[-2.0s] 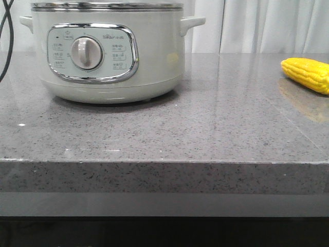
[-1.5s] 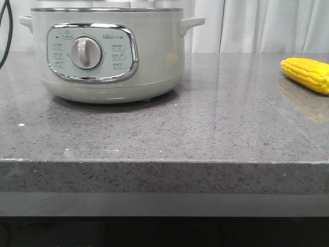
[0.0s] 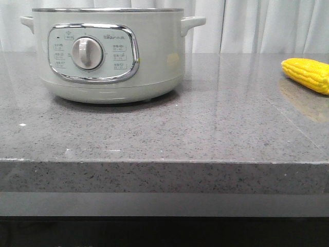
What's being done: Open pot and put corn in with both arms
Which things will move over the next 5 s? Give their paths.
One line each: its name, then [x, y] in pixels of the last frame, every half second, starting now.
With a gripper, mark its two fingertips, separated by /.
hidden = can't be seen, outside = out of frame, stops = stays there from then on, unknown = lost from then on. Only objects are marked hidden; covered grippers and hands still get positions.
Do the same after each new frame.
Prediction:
yellow corn cob: [309, 76] [309, 76] [309, 76] [309, 76] [309, 75] [291, 9] [214, 8] [138, 7] hidden hidden hidden
robot's right gripper: outside outside [314, 46]/outside [300, 72]/outside [307, 74]/outside outside outside [117, 2]/[137, 9] [117, 13]/[144, 19] outside outside

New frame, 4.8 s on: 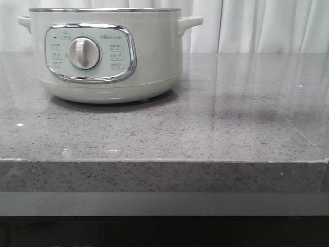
robot's right gripper: outside outside outside/[323, 6] stops

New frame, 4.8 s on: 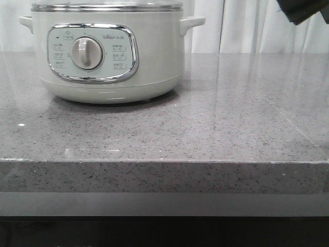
robot's right gripper: outside/[321, 6] outside/[321, 6] outside/[313, 3] [305, 0]/[305, 0] [305, 0]/[305, 0] [305, 0]/[305, 0] [305, 0]/[305, 0] [305, 0]/[305, 0] [305, 0]/[305, 0] outside outside

